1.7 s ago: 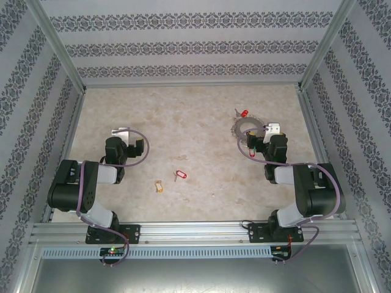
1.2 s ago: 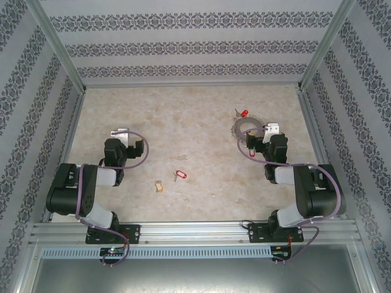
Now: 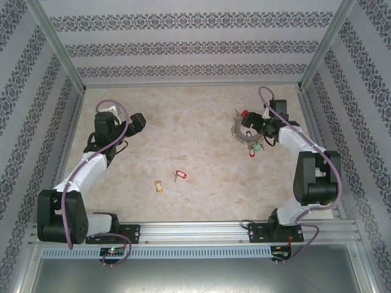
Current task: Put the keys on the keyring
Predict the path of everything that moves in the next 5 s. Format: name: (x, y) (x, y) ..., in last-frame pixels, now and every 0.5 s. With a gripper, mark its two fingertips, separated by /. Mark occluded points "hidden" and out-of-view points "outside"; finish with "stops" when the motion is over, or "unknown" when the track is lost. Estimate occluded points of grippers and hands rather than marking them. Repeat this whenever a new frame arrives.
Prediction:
metal keyring disc with tagged keys: (249, 130) (249, 130) (249, 130) (240, 136) (226, 145) (213, 154) (210, 161) (209, 163) (208, 163) (208, 163) (207, 153)
robot's left gripper: (125, 125)/(142, 117) (158, 131)/(174, 127) (164, 129)/(181, 126) (163, 129)/(180, 126) (163, 129)/(180, 126) (164, 130)/(178, 127) (172, 138)/(184, 135) (184, 153)/(194, 152) (190, 152)/(199, 151) (192, 154)/(201, 153) (193, 154)/(202, 153)
robot's right gripper: (245, 121)/(260, 128) (238, 119)/(251, 126) (234, 115)/(247, 121) (228, 120)/(241, 126) (223, 129)/(237, 133) (200, 159)/(210, 159) (223, 154)/(234, 158) (221, 169)/(230, 173) (221, 169)/(228, 174) (217, 165)/(223, 171) (216, 161)/(219, 164)

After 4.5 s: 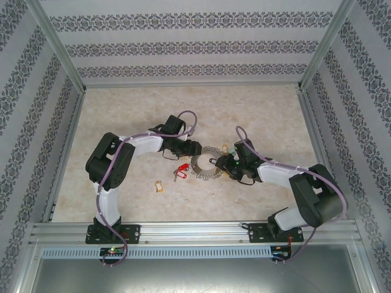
metal keyring disc with tagged keys: (208, 163) (207, 153) (207, 143) (206, 132) (203, 126) (202, 121) (200, 119) stops
robot's left gripper: (192, 154)/(201, 153) (193, 154)/(202, 153) (183, 140)/(198, 139) (179, 124)/(191, 118) (189, 117)/(193, 114) (190, 109)/(190, 109) (176, 99)/(177, 100) (181, 99)/(181, 100) (186, 105)/(186, 106) (191, 106)/(191, 107) (190, 105)/(190, 105)
robot's right gripper: (217, 165)/(224, 171) (216, 161)/(219, 164) (218, 155)/(219, 156) (219, 132)/(220, 132) (216, 126)/(216, 127) (215, 121)/(216, 122) (240, 119)/(247, 118) (226, 136)/(229, 132) (221, 138)/(224, 134) (225, 136)/(229, 132) (224, 136)/(228, 131)

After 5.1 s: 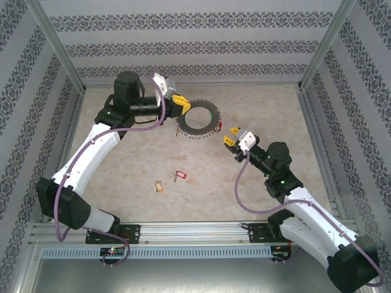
metal keyring disc with tagged keys: (198, 118) (196, 118) (191, 124) (191, 130) (192, 135) (191, 141) (190, 142) (191, 142) (191, 141) (199, 124) (202, 108)
robot's left gripper: (189, 104)/(190, 105) (187, 105)/(187, 106) (182, 111)/(182, 112) (179, 116)/(180, 117) (186, 120)/(187, 121) (187, 124)/(187, 125) (186, 127)/(187, 127) (186, 127)/(186, 128) (185, 121)/(187, 130) (157, 111)/(171, 114) (174, 117)/(182, 110)
robot's right gripper: (224, 136)/(229, 130) (224, 135)/(231, 128) (223, 131)/(231, 122) (217, 134)/(224, 126) (215, 127)/(221, 118) (203, 129)/(206, 122) (197, 134)/(199, 130) (197, 133)/(197, 132) (198, 132)/(198, 131) (210, 115)/(211, 115) (215, 103)/(216, 103)

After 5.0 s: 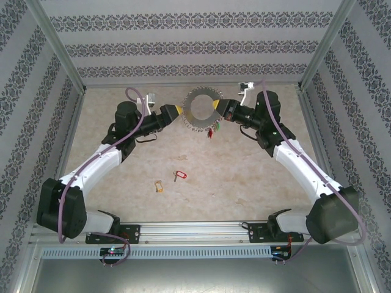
metal keyring disc with tagged keys: (202, 108) (204, 106) (203, 104) (201, 103) (199, 103) (190, 118) (191, 127) (191, 129) (183, 133) (181, 111) (182, 109)
robot's left gripper: (173, 117)/(181, 111) (185, 114)/(190, 107) (189, 103)/(191, 100) (193, 99)/(194, 97) (189, 96)/(190, 96) (185, 108)/(186, 108) (187, 117)/(188, 118) (187, 120)/(188, 121) (181, 124)/(182, 126) (183, 110)/(183, 112) (184, 108)/(184, 110)
robot's right gripper: (214, 103)/(215, 104) (217, 101)/(218, 102) (217, 101)/(217, 101) (216, 99)/(217, 100) (226, 107)/(230, 109) (233, 126)/(241, 123) (222, 139)/(227, 132) (222, 138)/(228, 131) (229, 127)/(236, 122) (226, 108)/(231, 112) (203, 106)/(206, 115)

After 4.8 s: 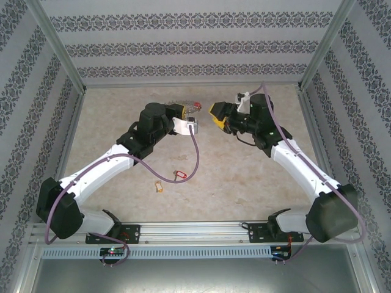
metal keyring disc with tagged keys: (181, 108) (183, 109) (183, 107) (190, 106) (192, 106) (190, 109) (188, 112) (186, 115) (185, 116) (181, 117) (178, 114)
robot's left gripper: (184, 108)/(184, 110) (186, 109)/(186, 111) (186, 107)/(186, 109) (186, 108)/(187, 119) (182, 117)/(186, 137) (158, 99)/(169, 102) (170, 94)/(176, 91) (177, 103)/(182, 100) (180, 105)/(181, 104) (179, 104)/(180, 104) (175, 104)/(177, 106)
robot's right gripper: (209, 110)/(214, 118) (195, 103)/(198, 114) (194, 104)/(195, 108) (196, 102)/(197, 106) (201, 101)/(202, 104) (206, 103)/(207, 105) (200, 110)/(200, 111) (197, 110)/(197, 111) (195, 110)/(195, 111) (200, 106)/(203, 109) (234, 113)/(243, 112)

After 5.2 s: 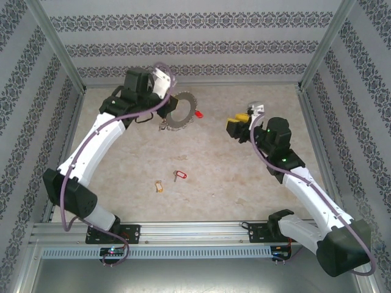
metal keyring disc with tagged keys: (180, 110) (188, 110) (186, 112) (185, 105) (189, 108) (193, 113) (195, 115) (194, 115) (194, 115) (195, 106) (196, 95)
robot's left gripper: (175, 100)/(177, 101) (180, 99)/(181, 100) (184, 102)/(185, 104) (185, 104)/(187, 106) (185, 97)/(186, 99) (189, 103)/(190, 105) (190, 104)/(191, 106) (189, 104)/(190, 105) (189, 104)/(190, 105) (170, 85)/(171, 85) (178, 79)/(178, 79)
robot's right gripper: (227, 119)/(235, 116) (218, 131)/(226, 125) (216, 135)/(223, 129) (216, 134)/(223, 128) (216, 133)/(222, 127) (213, 137)/(219, 130) (208, 134)/(213, 128) (201, 141)/(204, 135) (210, 137)/(215, 131) stops

